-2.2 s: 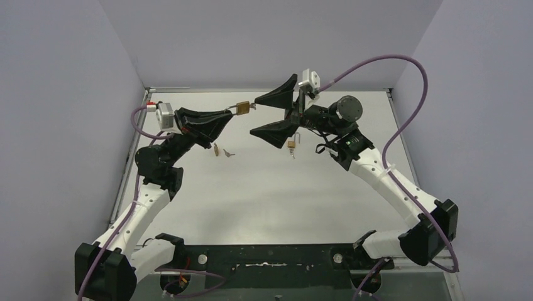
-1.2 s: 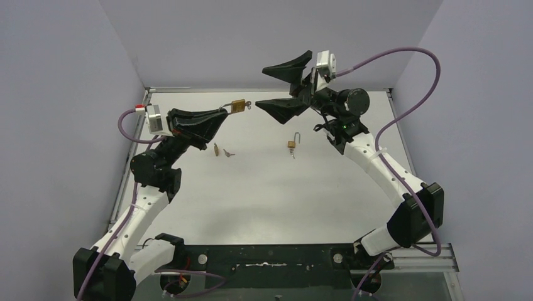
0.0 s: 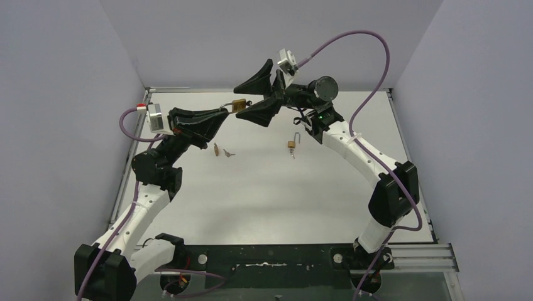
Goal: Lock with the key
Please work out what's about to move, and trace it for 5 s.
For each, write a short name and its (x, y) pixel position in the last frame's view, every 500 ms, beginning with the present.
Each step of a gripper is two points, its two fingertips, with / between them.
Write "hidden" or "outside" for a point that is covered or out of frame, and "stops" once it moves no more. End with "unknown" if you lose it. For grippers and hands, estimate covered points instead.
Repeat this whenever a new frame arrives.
large brass padlock: (236, 106) (235, 105) (234, 105) (233, 104) (235, 103) (248, 106) (258, 115) (259, 119) stops
robot's left gripper: (226, 110)/(226, 110) (225, 109)/(225, 109) (225, 109)/(225, 109) (223, 109)/(223, 109) (222, 107)/(222, 107) (217, 105)/(228, 129) (236, 110)/(240, 124) (242, 119)/(241, 127) (245, 123)/(244, 128) (246, 123)/(245, 125) (247, 123)/(247, 123)
robot's right gripper: (236, 113)/(234, 92) (236, 113)/(234, 96) (237, 110)/(234, 95) (234, 108)/(232, 99) (234, 104)/(234, 102) (254, 99)/(253, 97) (262, 115)/(262, 114) (262, 119)/(261, 118) stops

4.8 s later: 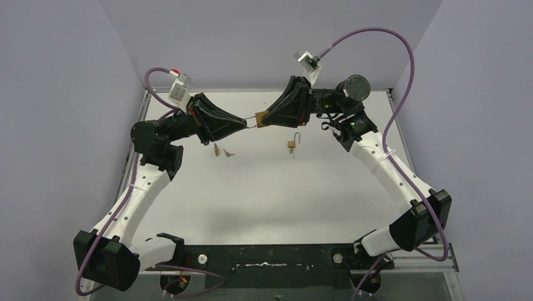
large brass padlock: (259, 120) (259, 120) (262, 120) (262, 117) (261, 112) stops
robot's left gripper: (246, 123)/(246, 123) (247, 123)/(247, 123) (251, 124)/(251, 124) (254, 119)/(254, 119) (258, 113)/(258, 113) (258, 111)/(258, 111) (254, 108)/(254, 108) stops
robot's right gripper: (261, 120)/(261, 118) (261, 120)/(261, 118) (263, 122)/(262, 120) (262, 119)/(261, 117) (260, 115)/(259, 113) (256, 118)/(255, 111) (276, 118)/(277, 106) (277, 118)/(278, 106) (276, 116)/(276, 106) (273, 115)/(273, 106) (272, 112)/(272, 107)

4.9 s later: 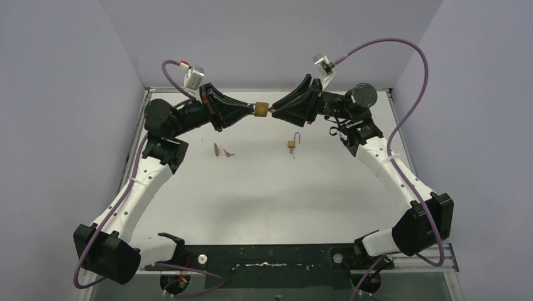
large brass padlock: (259, 109) (260, 109) (260, 110) (250, 104) (250, 122) (239, 139) hidden hidden (245, 150) stops
silver key: (271, 110) (272, 110) hidden (276, 111) (276, 118) (265, 135) hidden hidden hidden hidden (257, 153)
robot's left gripper: (253, 107)/(253, 107) (254, 107)/(254, 107) (254, 107)/(254, 107) (244, 103)/(244, 103) (246, 120)/(246, 120) (237, 136)/(237, 136) (240, 144)/(240, 144) stops
robot's right gripper: (272, 113)/(272, 107) (269, 112)/(269, 109) (269, 110)/(269, 110) (278, 110)/(278, 110) (278, 118)/(278, 118) (268, 136)/(269, 136) (261, 145)/(262, 145) (255, 144)/(255, 144) (257, 149)/(257, 149) (258, 151)/(262, 151) (263, 148)/(268, 149)

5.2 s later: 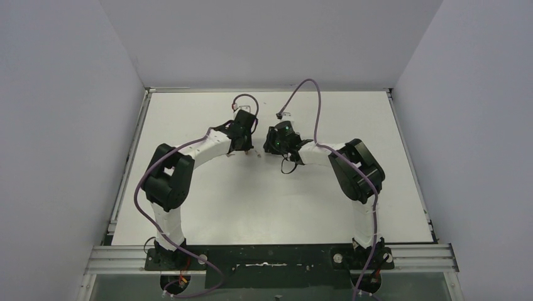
small long-shackle brass padlock: hidden hidden hidden (292, 142) hidden hidden hidden hidden hidden (272, 131) (269, 137)
small keys on ring: hidden hidden hidden (292, 153) (292, 153) (292, 153) (292, 153) hidden hidden (283, 147) (282, 152)
robot's left gripper: (244, 145)/(244, 145) (245, 147)/(246, 147) (243, 147)/(248, 147) (240, 137)/(249, 137) (224, 127)/(237, 126) (220, 129)/(233, 128) (220, 129)/(233, 128) (220, 128)/(232, 127) (239, 121)/(247, 122) (247, 105)/(248, 113) (261, 127)/(258, 138)
robot's right gripper: (266, 147)/(271, 147) (265, 146)/(272, 147) (266, 145)/(275, 146) (281, 125)/(294, 126) (287, 141)/(300, 141) (287, 145)/(297, 144) (289, 145)/(296, 145) (289, 146)/(295, 146) (285, 137)/(290, 136) (274, 142)/(278, 140) (274, 145)/(277, 142)

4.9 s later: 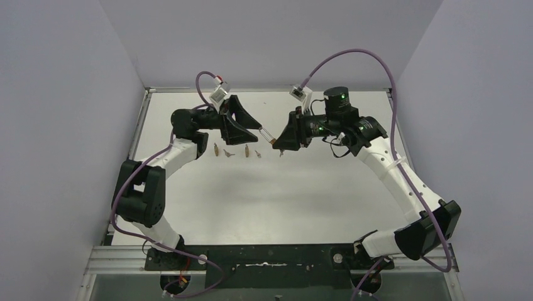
small long-shackle brass padlock: (269, 137) (270, 138) (271, 139) (271, 139) (266, 130) (258, 119) (245, 105) (240, 99) stops
small keys on ring: (281, 152) (283, 153) (284, 154) (282, 155) (277, 141) (268, 125) (255, 107) (252, 100) stops
robot's left gripper: (261, 127)/(258, 137) (268, 129)/(264, 139) (268, 133)/(266, 138) (266, 130)/(263, 136) (265, 133)/(265, 133) (243, 109)/(243, 109) (226, 101)/(226, 101) stops
robot's right gripper: (274, 145)/(277, 142) (275, 146)/(278, 143) (276, 147)/(278, 144) (276, 147)/(278, 144) (276, 147)/(279, 144) (281, 126)/(294, 110) (264, 106)/(265, 87) (251, 112)/(247, 90) (243, 109)/(241, 89) (241, 106)/(239, 91) (240, 106)/(238, 95)

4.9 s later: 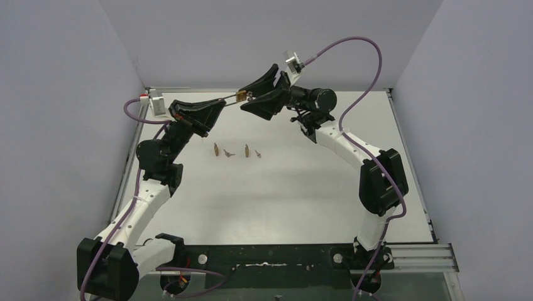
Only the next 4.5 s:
small keys on ring: (250, 96) hidden hidden hidden hidden (247, 98) hidden (251, 104) (255, 108) (256, 110)
robot's right gripper: (240, 106)/(238, 94) (239, 101)/(238, 97) (238, 99)/(237, 98) (236, 98)/(236, 97) (235, 98)/(234, 96) (233, 96)/(233, 94) (233, 93)/(233, 91) (236, 97)/(235, 96) (243, 105)/(242, 104) (245, 103)/(245, 102)

